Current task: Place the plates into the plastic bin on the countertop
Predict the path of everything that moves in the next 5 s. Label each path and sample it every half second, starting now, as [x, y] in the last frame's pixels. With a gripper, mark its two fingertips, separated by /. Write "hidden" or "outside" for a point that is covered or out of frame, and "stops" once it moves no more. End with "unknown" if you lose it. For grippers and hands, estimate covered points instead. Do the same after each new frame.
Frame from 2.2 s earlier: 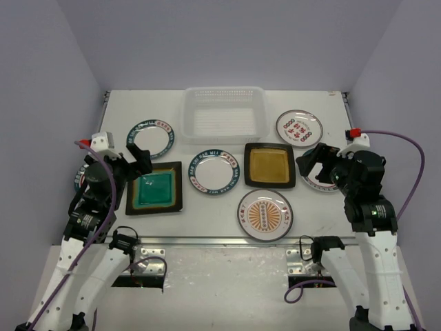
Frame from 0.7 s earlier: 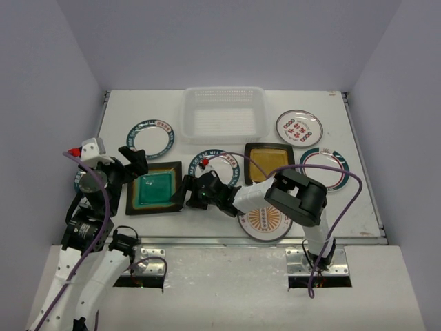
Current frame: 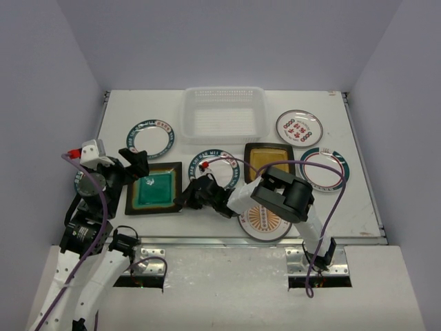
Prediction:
green square plate: [154, 188] [164, 192] [173, 192] [169, 183] [202, 126] [226, 95] [223, 108] [222, 118] [223, 120] stops
robot's right gripper: [177, 201]/[177, 201] [184, 201]/[184, 201] [192, 199]/[192, 199] [190, 190]/[190, 190] [209, 141]/[209, 141] [244, 102]/[244, 102] [240, 113]/[240, 113] [241, 126]/[241, 126] [240, 119]/[242, 120] [239, 109]/[256, 117] [273, 131]/[293, 137]

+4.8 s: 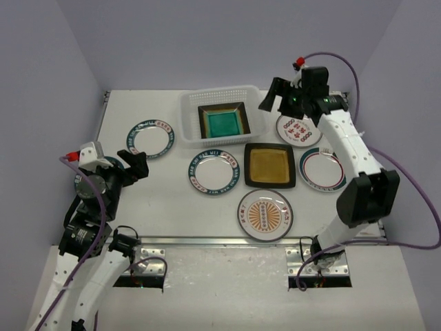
yellow square plate: [269, 165] [269, 165] [269, 165] [269, 165] [269, 164] [269, 162] [270, 160] [274, 156] [279, 154] [276, 156] [276, 149]
robot's left gripper: [118, 160]/[144, 153] [129, 160]/[155, 156] stops
robot's right gripper: [261, 107]/[282, 112] [282, 173]/[301, 182] [286, 180]/[298, 194] [286, 177]/[291, 185] [287, 182]/[288, 183] [288, 176]/[288, 176] [291, 173]/[291, 173] [295, 168]/[295, 168] [303, 163]/[303, 163] [305, 156]/[305, 156] [305, 151]/[305, 151]

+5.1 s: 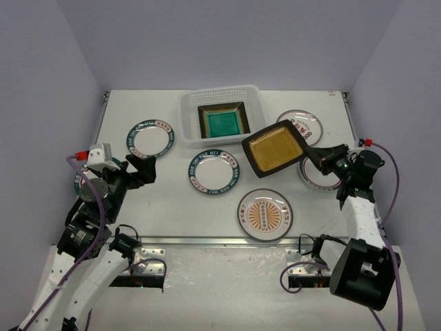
yellow square plate: [276, 148] [261, 127] [241, 116] [226, 112] [224, 114] [223, 115] [224, 118] [226, 121] stops
robot's left gripper: [129, 160]/[154, 158] [128, 160]/[154, 157] [128, 161]/[154, 157] [129, 161]/[155, 158] [129, 161]/[155, 158] [129, 161]/[155, 158] [129, 161]/[155, 158] [129, 161]/[154, 157] [158, 170]/[179, 164] [185, 189]/[200, 181] [196, 179]/[197, 179]
robot's right gripper: [306, 148]/[306, 148] [292, 121]/[293, 121] [258, 109]/[258, 109] [249, 111]/[249, 111] [244, 111]/[247, 116] [236, 112]/[247, 121] [230, 121]/[246, 128] [237, 126]/[257, 130] [242, 114]/[264, 115] [248, 203]/[255, 198] [246, 209]/[250, 205]

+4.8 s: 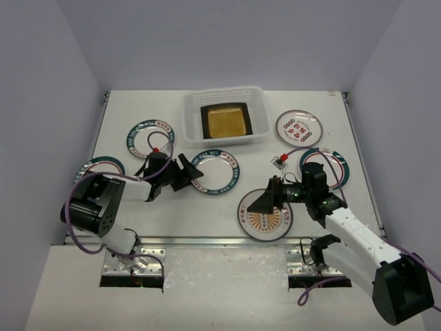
round plate with lettered teal rim: [214, 172] [214, 177] [214, 130] [220, 111] [223, 117] stops
round plate with orange sunburst: [265, 215] [265, 215] [265, 215] [265, 215] [265, 215] [264, 215] [247, 211] [239, 194] [240, 134] [233, 101] [228, 115]
robot's left gripper: [191, 181]/[202, 175] [194, 182]/[194, 182] [185, 141]/[185, 141] [201, 109]/[201, 109] [201, 114]/[211, 109] [198, 120]/[218, 114] [180, 119]/[200, 117] [164, 143]/[186, 142] [140, 157]/[165, 154] [142, 162]/[167, 160] [143, 162]/[168, 160]
robot's right gripper: [247, 209]/[252, 205] [246, 206]/[250, 203] [258, 185]/[268, 186] [263, 193]/[276, 195] [274, 195]/[293, 199] [279, 209]/[300, 215] [267, 208]/[269, 209] [260, 203]/[260, 203] [267, 138]/[267, 138] [253, 103]/[253, 103] [245, 112]/[247, 114]

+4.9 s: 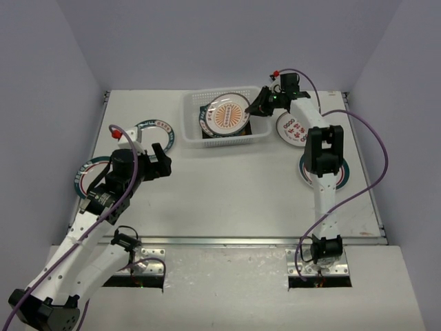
round plate with teal and red rings: [324, 169] [324, 169] [324, 169] [324, 169] [328, 171] [325, 161] [273, 127] [217, 109] [219, 119] [225, 119] [225, 119]
robot's left gripper: [143, 162]/[168, 160] [143, 162]/[168, 160] [170, 165]/[191, 164] [266, 169]/[283, 166] [303, 165]/[313, 163] [301, 171]/[301, 171] [255, 96]/[255, 96] [194, 118]/[194, 118] [203, 120]/[203, 120] [198, 124]/[215, 116] [177, 107]/[199, 102]
robot's right gripper: [246, 111]/[247, 112] [237, 113]/[255, 116] [258, 120]/[280, 122] [288, 168]/[310, 174] [289, 179]/[310, 184] [289, 181]/[309, 185] [293, 177]/[313, 181] [290, 173]/[310, 177] [281, 176]/[301, 181] [277, 176]/[298, 182] [297, 156]/[309, 174]

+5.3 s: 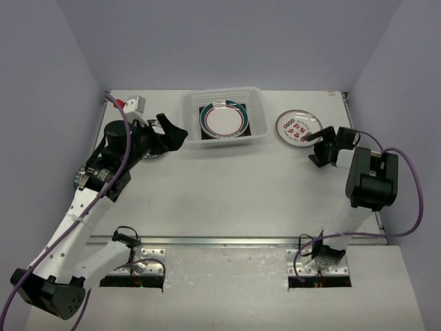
round plate with red characters: [299, 128] [299, 133] [290, 140] [249, 153] [228, 124] [224, 120] stops
robot's left gripper: [163, 134]/[185, 132] [154, 149]/[178, 148] [190, 147]/[208, 148] [230, 141]/[235, 142] [207, 113]/[207, 113] [202, 108]/[204, 106] [193, 101]/[212, 94] [150, 117]/[174, 108] [136, 155]/[161, 150] [131, 177]/[150, 161] [107, 204]/[108, 180]
robot's right gripper: [304, 139]/[309, 156] [308, 144]/[308, 144] [312, 151]/[312, 151] [275, 162]/[275, 162] [280, 156]/[290, 165] [280, 168]/[290, 176] [279, 170]/[289, 178] [271, 178]/[280, 187] [268, 179]/[276, 187] [254, 185]/[261, 191] [254, 191]/[261, 197]

